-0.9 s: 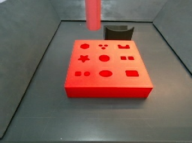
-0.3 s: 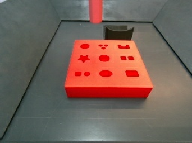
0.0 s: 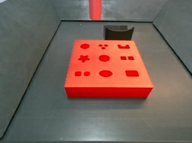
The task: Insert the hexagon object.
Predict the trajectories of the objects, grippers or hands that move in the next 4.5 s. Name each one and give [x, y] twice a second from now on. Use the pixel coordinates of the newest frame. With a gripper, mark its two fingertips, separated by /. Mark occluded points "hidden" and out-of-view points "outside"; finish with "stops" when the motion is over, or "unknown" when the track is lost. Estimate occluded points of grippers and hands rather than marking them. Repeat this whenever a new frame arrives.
red hexagonal peg: [95, 10] [95, 12] [98, 16] [93, 19] [87, 21] [83, 24] [82, 27] [82, 30] [80, 34] [79, 35]
robot gripper: outside outside outside outside outside [78, 18]/[88, 14] [77, 22]/[88, 18] [77, 26]/[87, 23] [75, 32]/[85, 28] [75, 34]/[85, 30]

